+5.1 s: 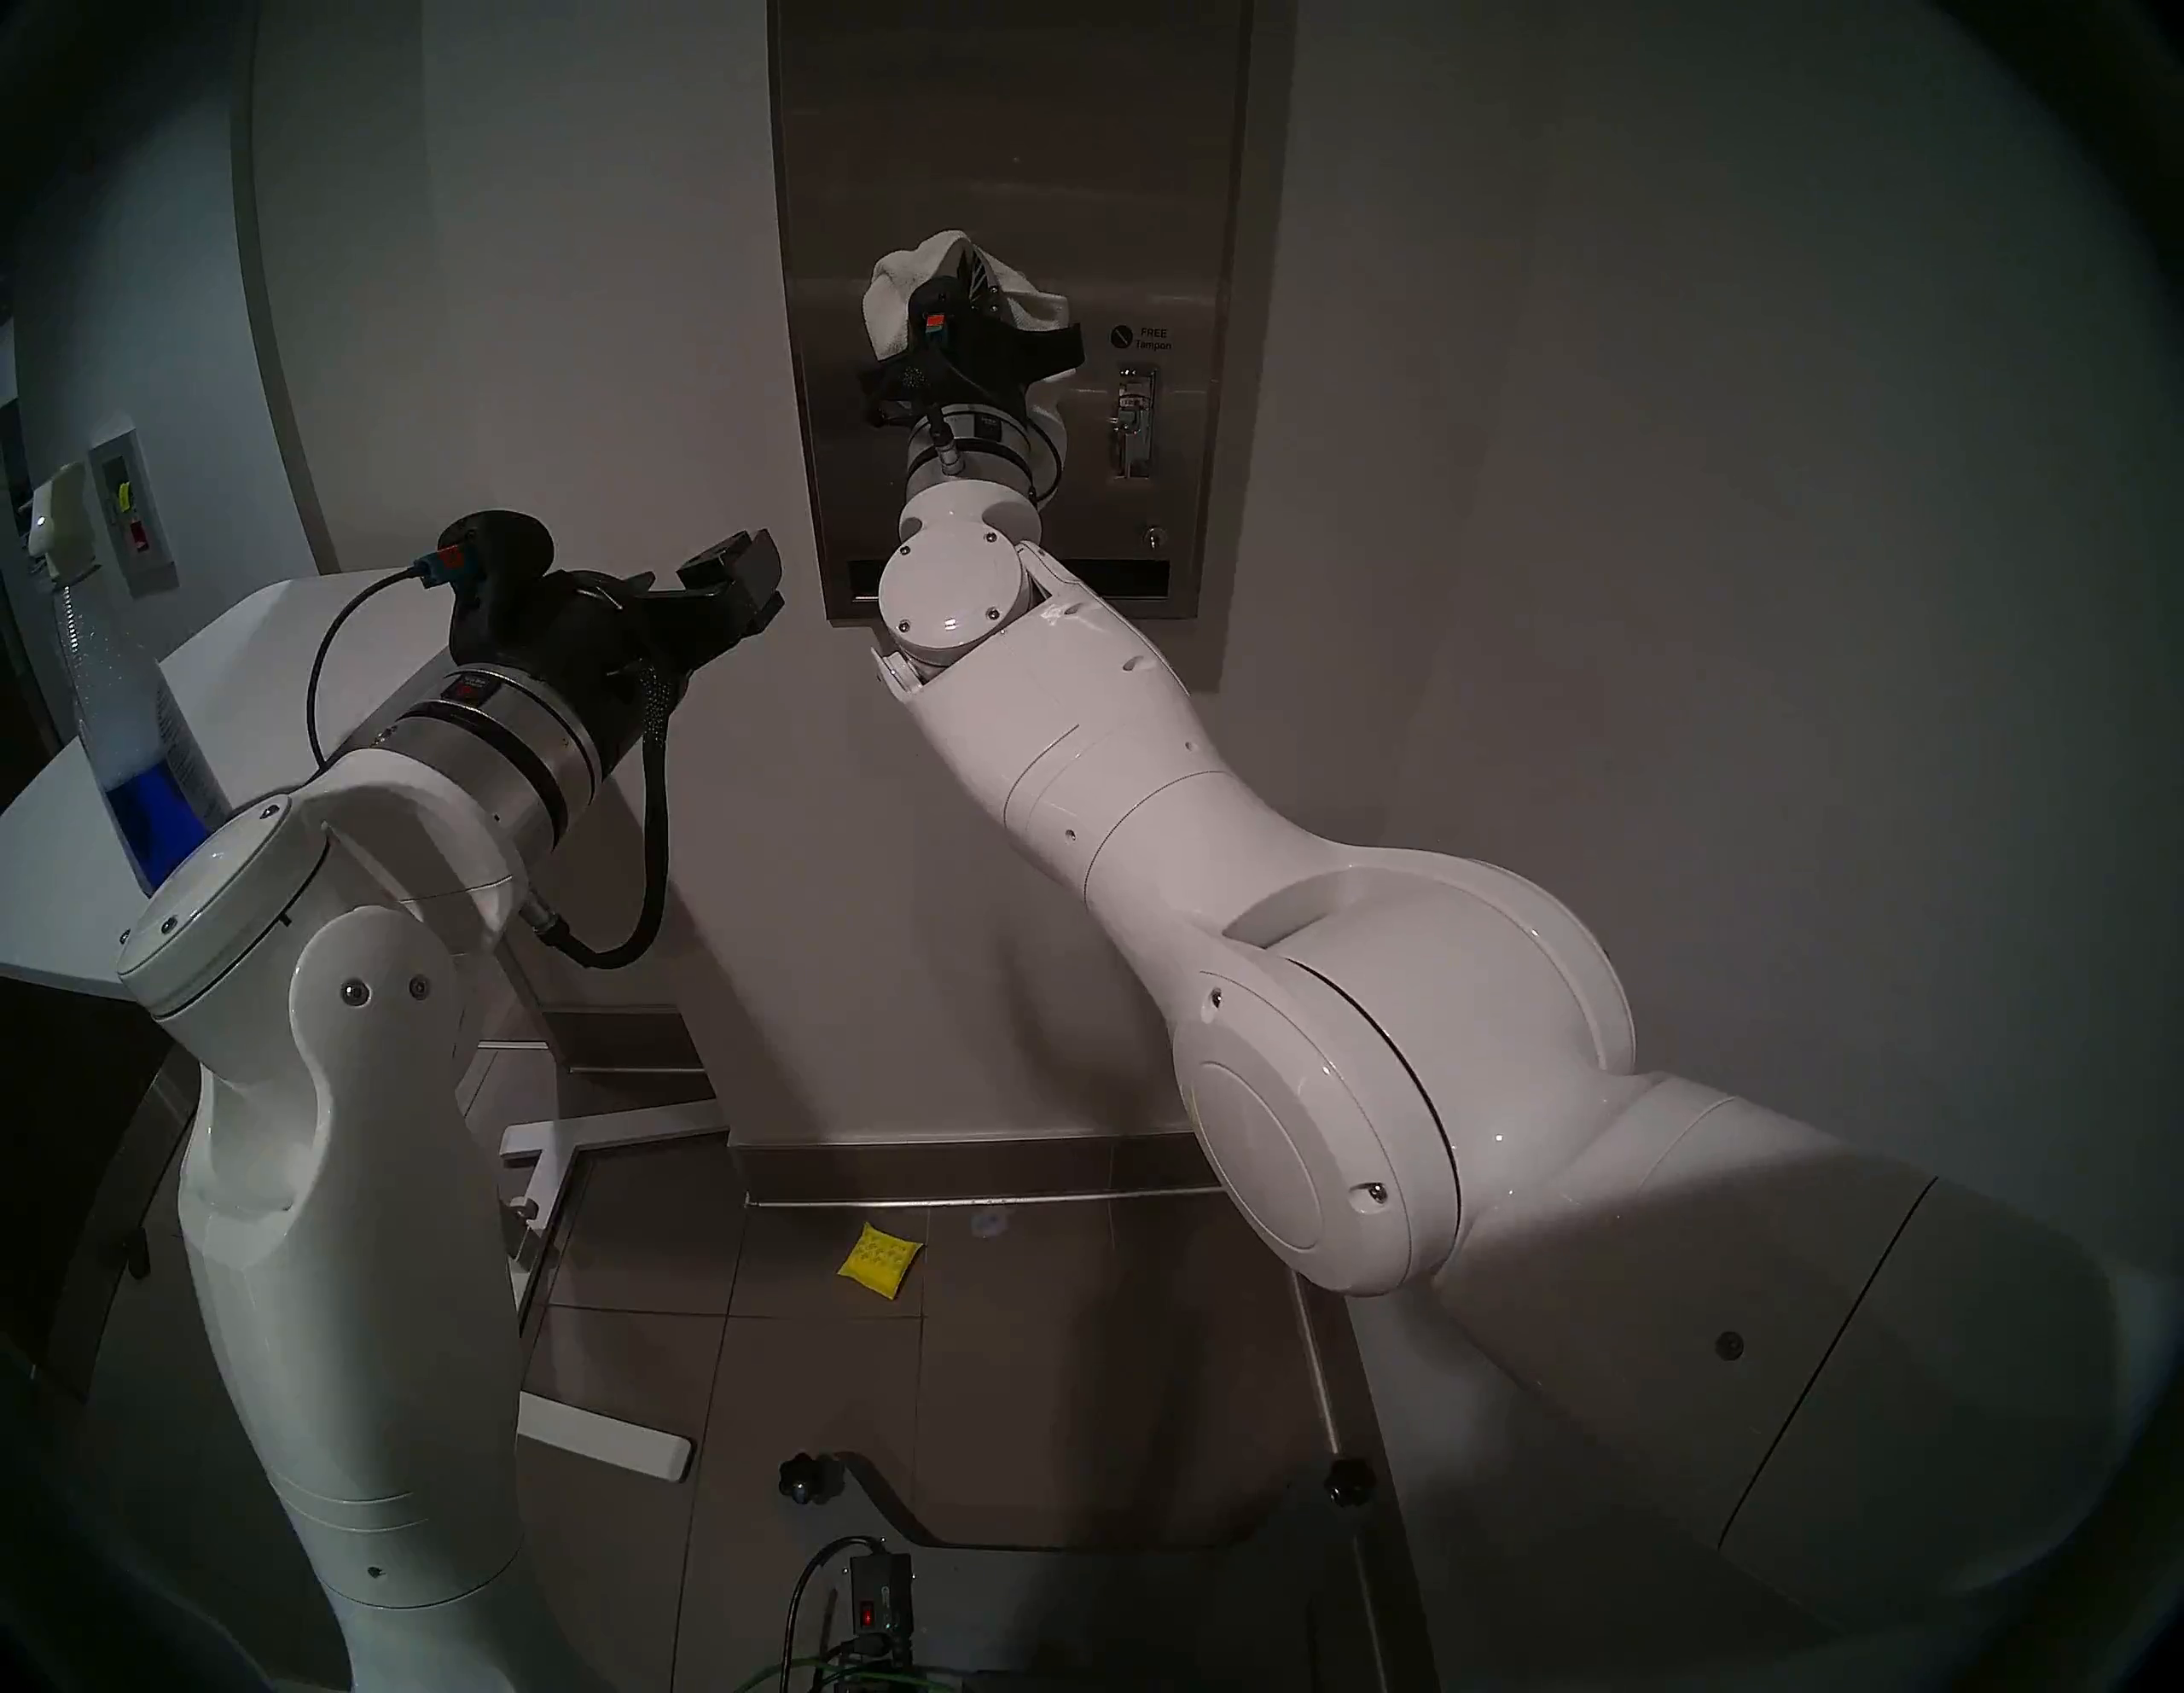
white cloth: (959, 348) (962, 357) (965, 367) (958, 434) (964, 461) (947, 401) (940, 447) (938, 523) (935, 599) (943, 582) (949, 565)
robot's right gripper: (971, 295)/(967, 296) (976, 312)/(973, 312) (972, 318)/(968, 319) (944, 394)/(941, 395) (962, 436)/(958, 436) (943, 346)/(940, 347) (957, 381)/(953, 381) (954, 483)/(951, 483) (962, 591)/(959, 591) (969, 535)/(966, 535) (976, 491)/(974, 491)

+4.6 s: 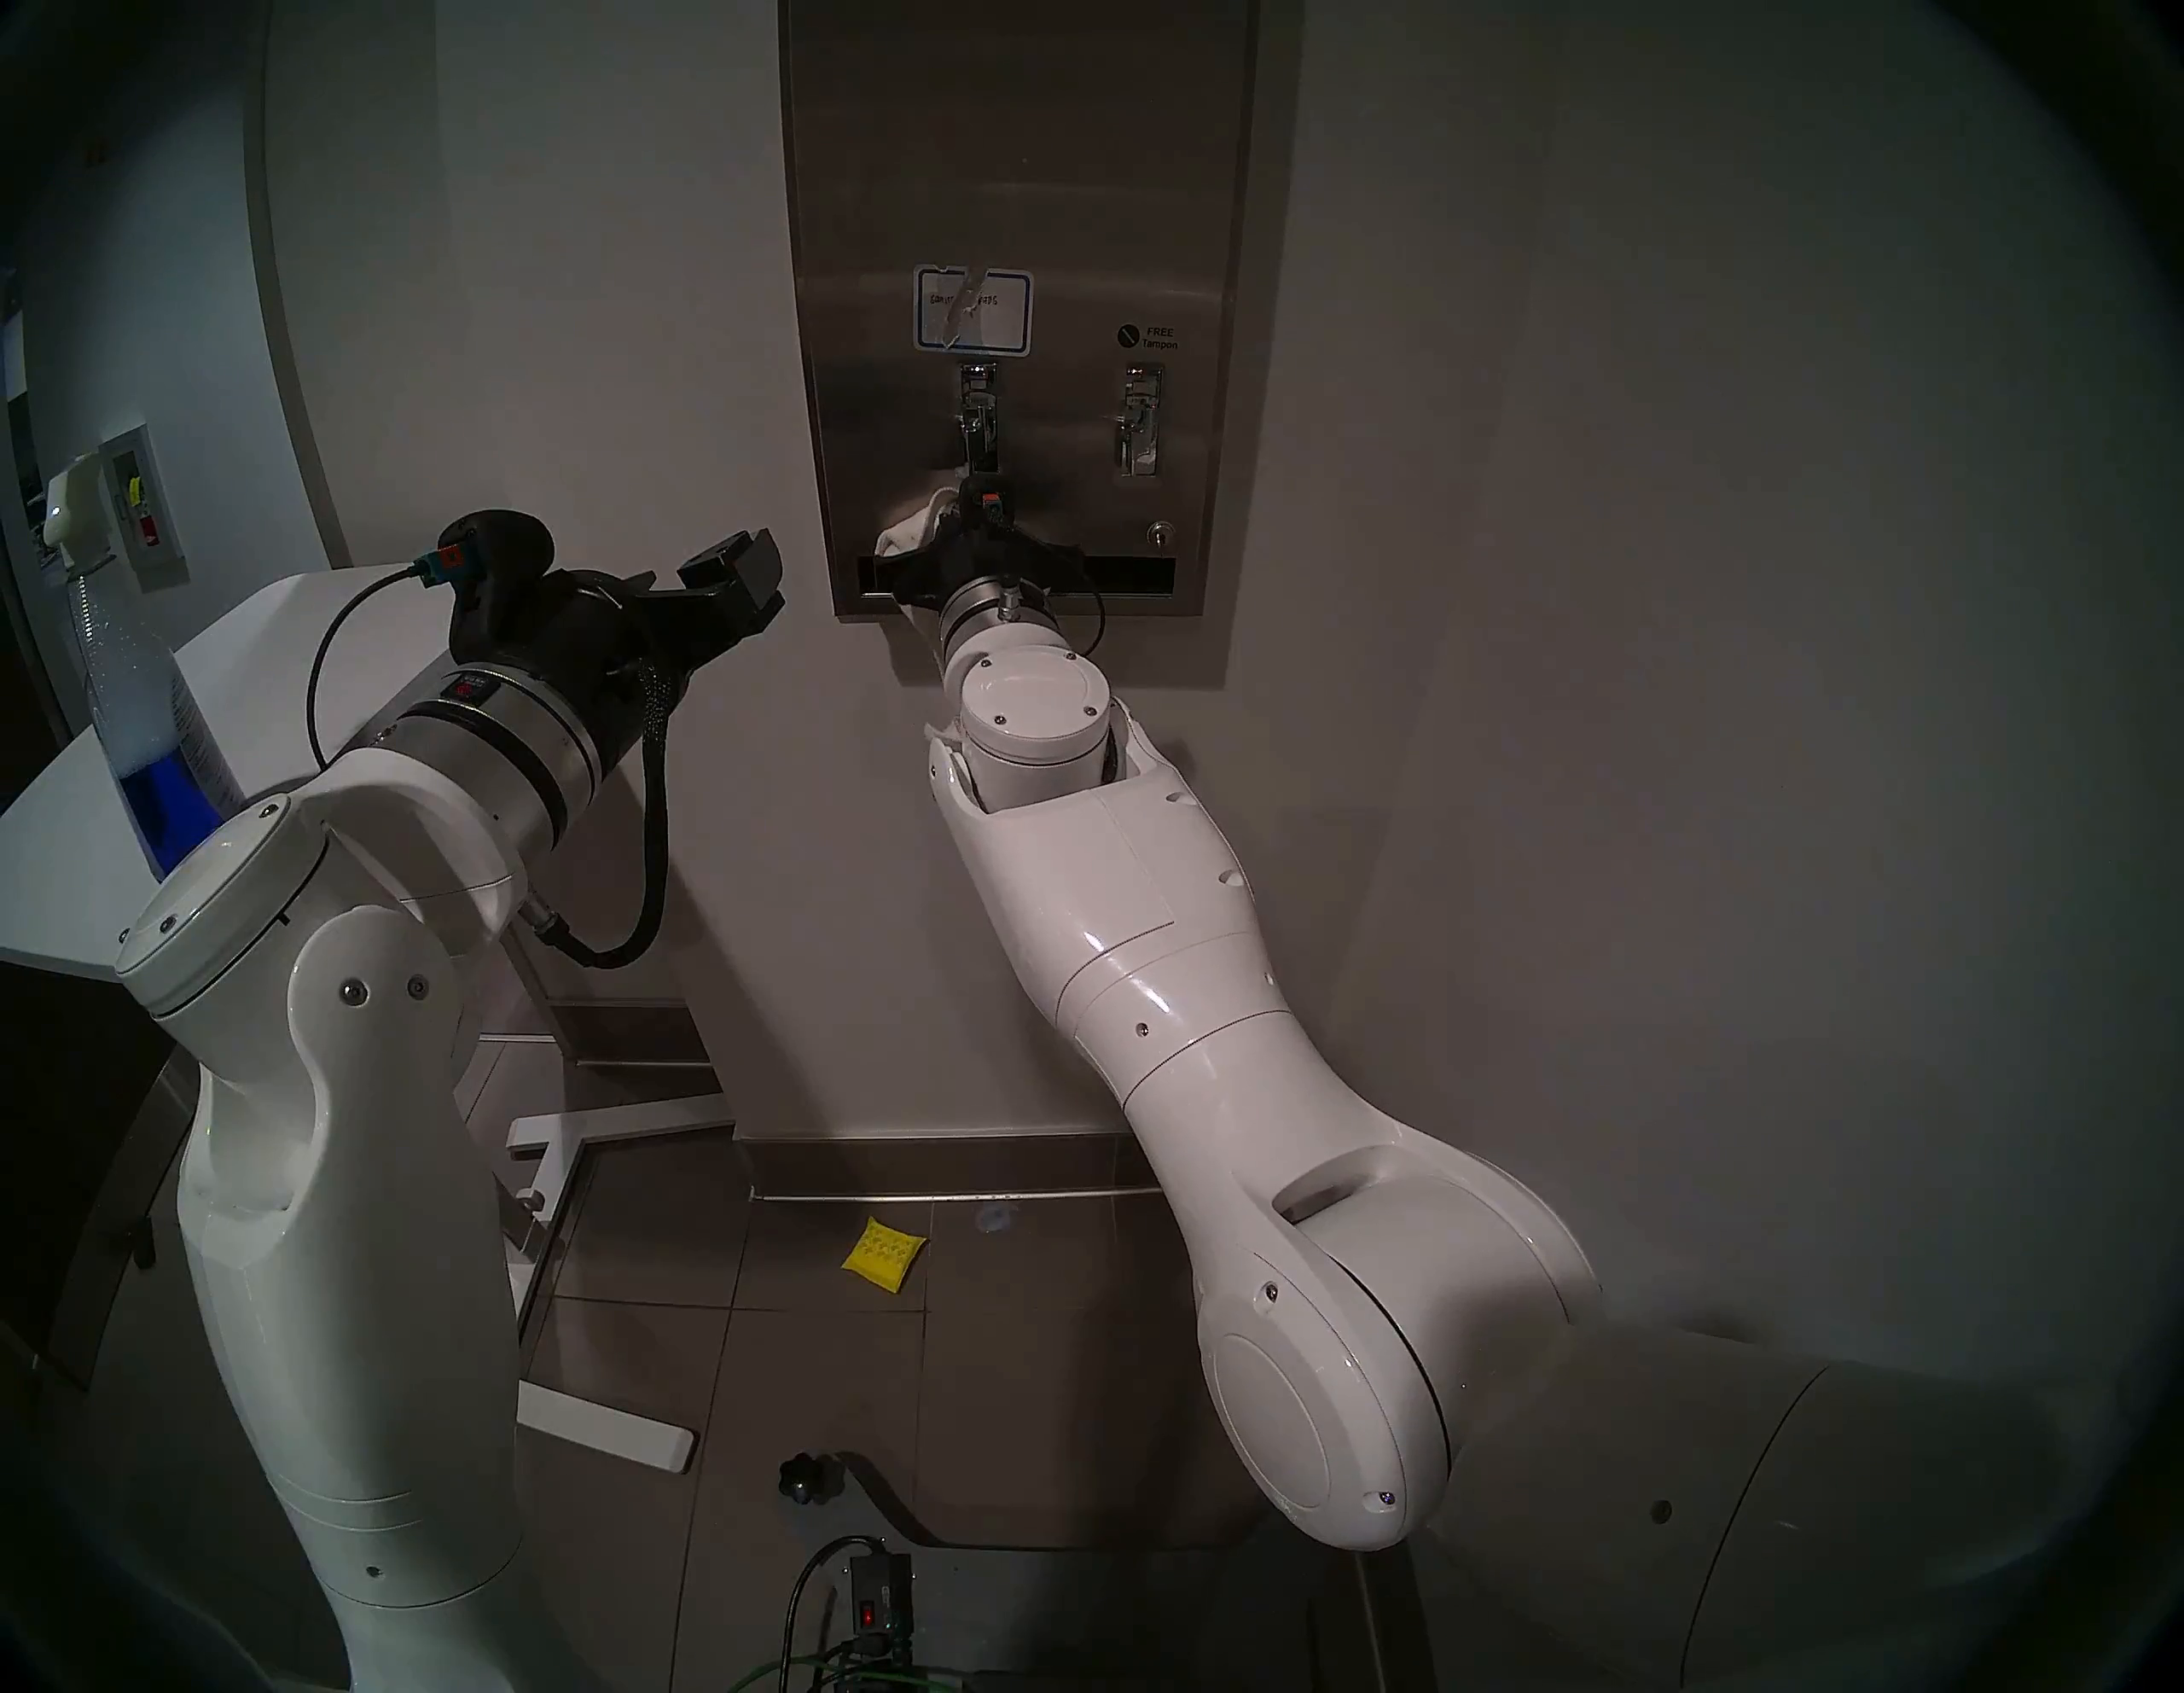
white cloth: (945, 573) (949, 563) (952, 553) (931, 522) (893, 471) (967, 379) (1060, 343) (1074, 405) (1085, 483) (1050, 515) (945, 497)
robot's right gripper: (970, 523)/(967, 523) (976, 491)/(974, 492) (978, 500)/(975, 500) (982, 491)/(978, 491) (931, 413)/(928, 413) (998, 288)/(995, 288) (1111, 230)/(1107, 230) (1122, 311)/(1118, 311) (1136, 389)/(1133, 389) (1106, 429)/(1103, 430) (992, 383)/(989, 384)

